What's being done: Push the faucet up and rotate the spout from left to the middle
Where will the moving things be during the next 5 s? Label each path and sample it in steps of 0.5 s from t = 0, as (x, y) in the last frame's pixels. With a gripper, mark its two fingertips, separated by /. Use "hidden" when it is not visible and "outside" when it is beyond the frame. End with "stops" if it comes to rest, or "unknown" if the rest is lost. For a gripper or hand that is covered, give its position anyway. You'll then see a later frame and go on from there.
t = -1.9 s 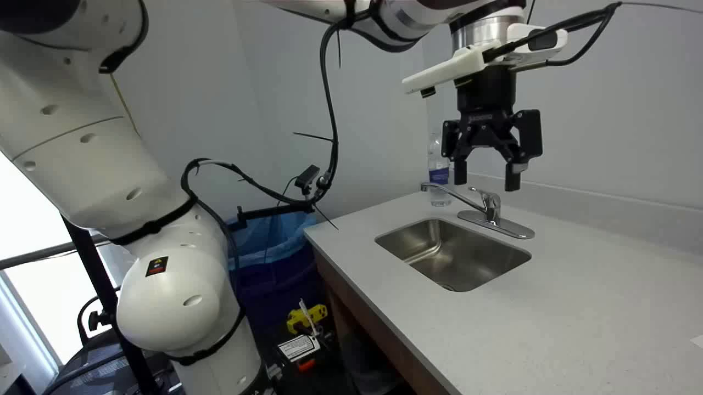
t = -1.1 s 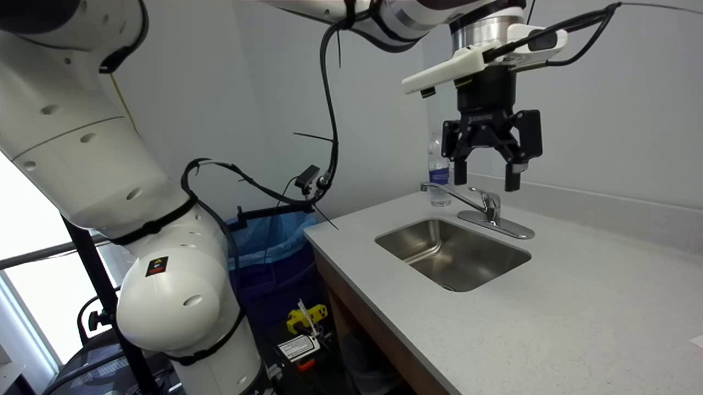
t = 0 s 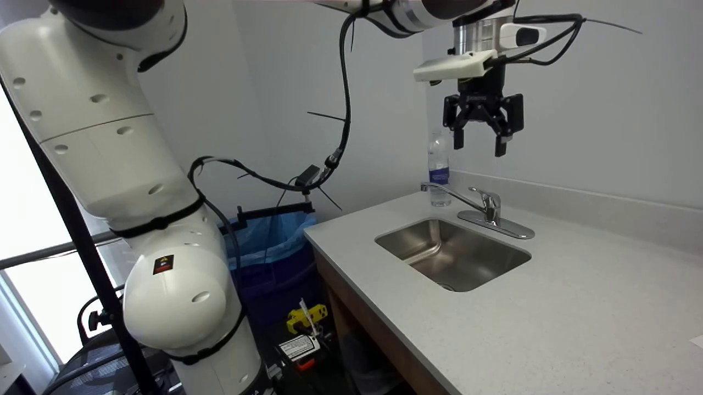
gripper: (500, 156)/(462, 150) (501, 153)/(463, 147) (501, 161)/(463, 154) (502, 185)/(467, 176) (491, 188)/(459, 180) (500, 195)/(468, 188) (506, 201)/(475, 195) (507, 205)/(477, 199) (508, 198)/(479, 192) (505, 193)/(478, 187) (505, 192)/(478, 186)

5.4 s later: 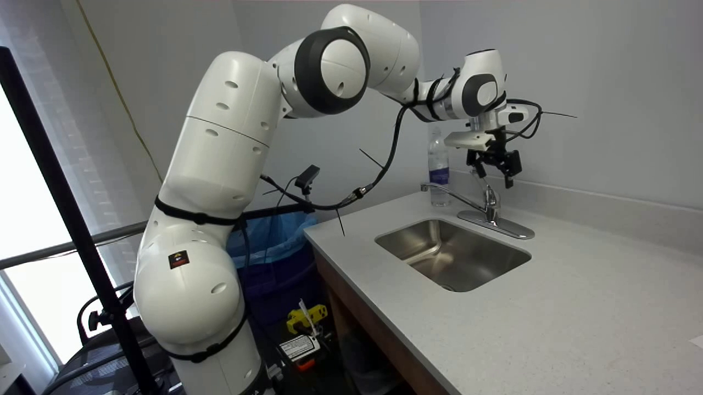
gripper: (509, 187)/(483, 181) (515, 176)/(490, 170) (521, 162)/(496, 155) (524, 145)/(497, 139) (496, 153)/(471, 145) (474, 170)/(451, 160) (465, 181)/(444, 171) (456, 193)/(435, 182) stops

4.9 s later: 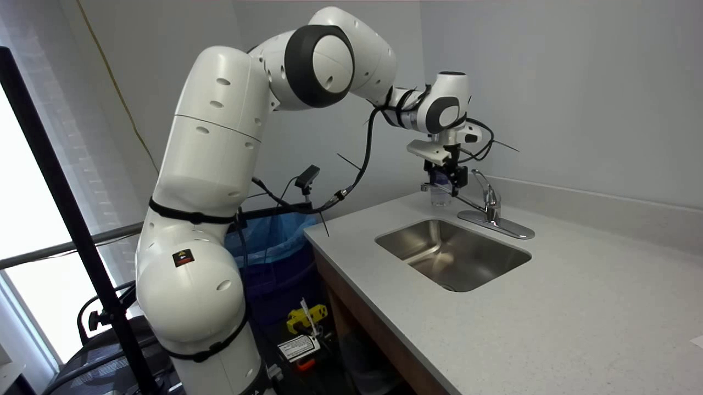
gripper: (454, 195)/(434, 185) (458, 198)/(437, 188) (459, 200)/(437, 190) (462, 205)/(440, 194) (470, 210)/(447, 199) (478, 214)/(454, 202) (480, 207)/(455, 196) (477, 173)/(449, 165) (474, 143)/(443, 138) stops

